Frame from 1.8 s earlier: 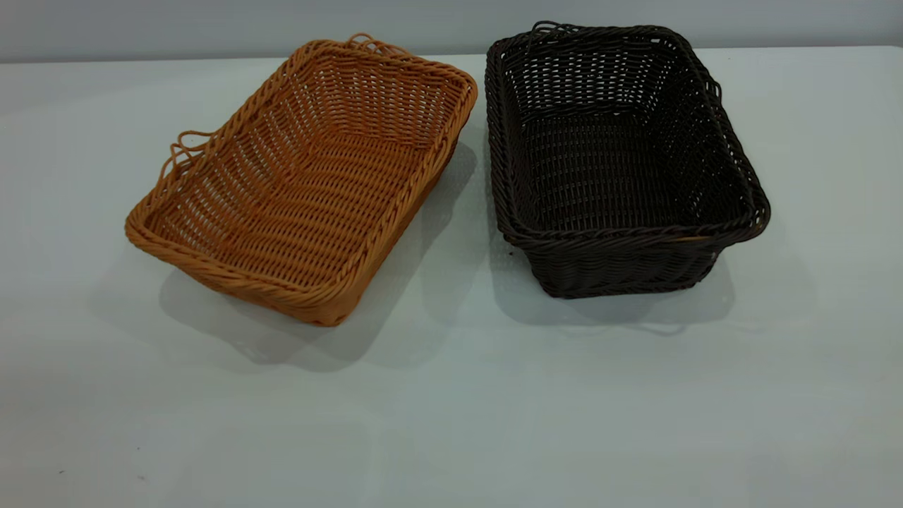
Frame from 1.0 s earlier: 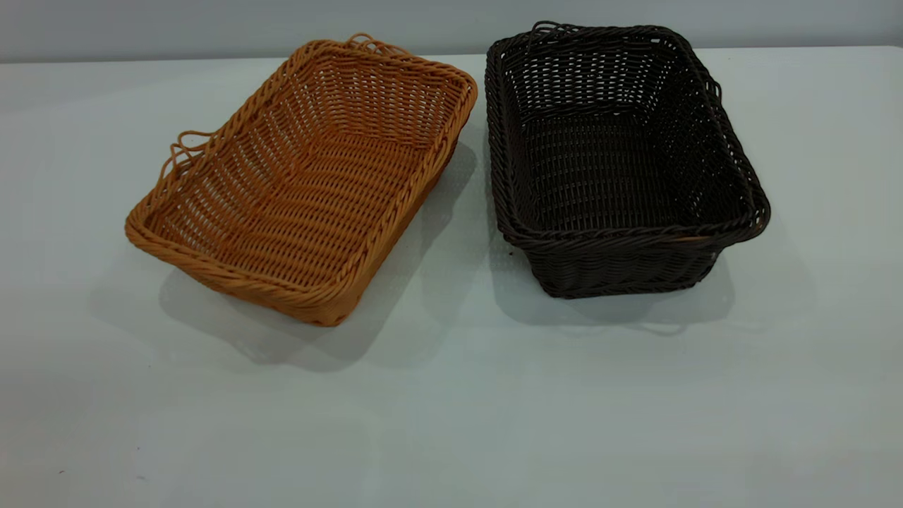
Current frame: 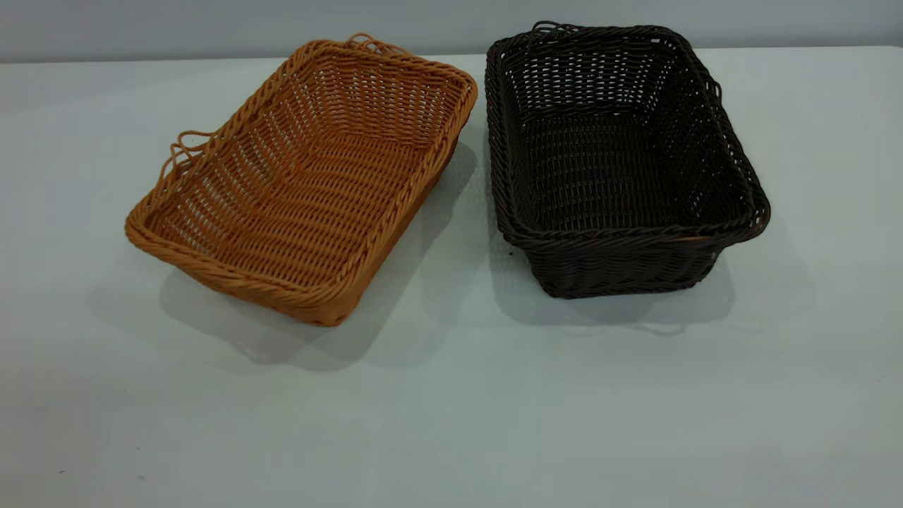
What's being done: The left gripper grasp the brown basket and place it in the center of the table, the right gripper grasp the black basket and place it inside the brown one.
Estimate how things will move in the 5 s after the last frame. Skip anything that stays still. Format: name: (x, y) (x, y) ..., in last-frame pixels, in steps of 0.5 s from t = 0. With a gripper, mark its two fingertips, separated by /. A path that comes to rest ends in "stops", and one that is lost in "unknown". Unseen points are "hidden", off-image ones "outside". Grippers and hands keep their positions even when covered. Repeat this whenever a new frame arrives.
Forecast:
black wicker basket: (621, 161) (621, 161) (621, 161) (621, 161) (621, 161) (621, 161) (621, 161) (621, 161) (621, 161) (620, 152) (625, 123)
robot's left gripper: outside outside outside outside outside outside outside (37, 6)/(99, 10) (213, 81)/(260, 85) (270, 159)/(304, 163) (274, 148)/(280, 150)
robot's right gripper: outside outside (861, 137)/outside (539, 208)/(609, 260) (520, 207)/(555, 276) (588, 218)/(612, 281) (574, 227)/(595, 287) (574, 227)/(595, 287) (575, 231)/(594, 283) (577, 237)/(591, 277) (606, 240)/(609, 249)

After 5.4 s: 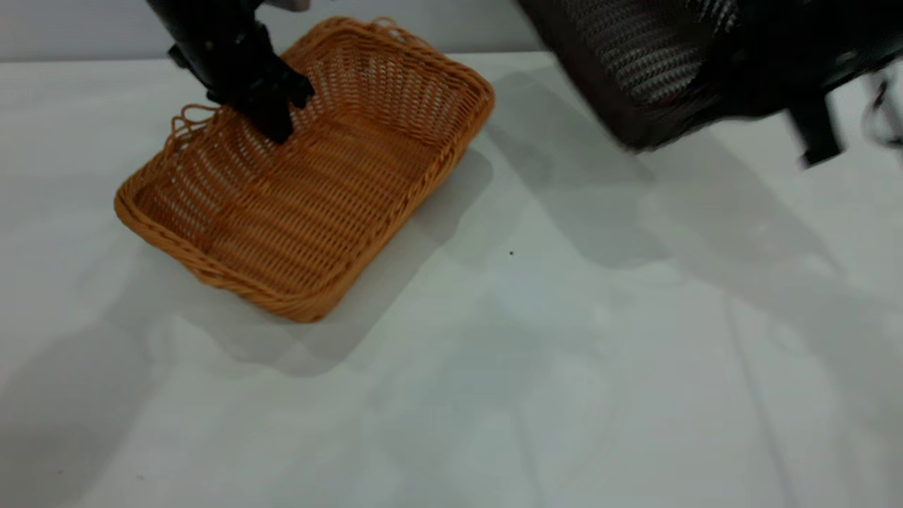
brown wicker basket: (306, 172) (346, 186) (394, 207) (404, 221) stops
black wicker basket: (655, 25) hidden hidden hidden hidden hidden (380, 99) (401, 156) (411, 181) stops
robot's left gripper: (276, 134)/(282, 137) (416, 133)/(417, 139) (451, 154)/(451, 160) (458, 138)/(461, 166) (480, 26)/(481, 62) outside outside stops
robot's right gripper: (678, 119)/(682, 129) outside outside outside outside outside (561, 142)/(570, 147) (578, 195)/(589, 199) (546, 118)/(596, 138) outside outside

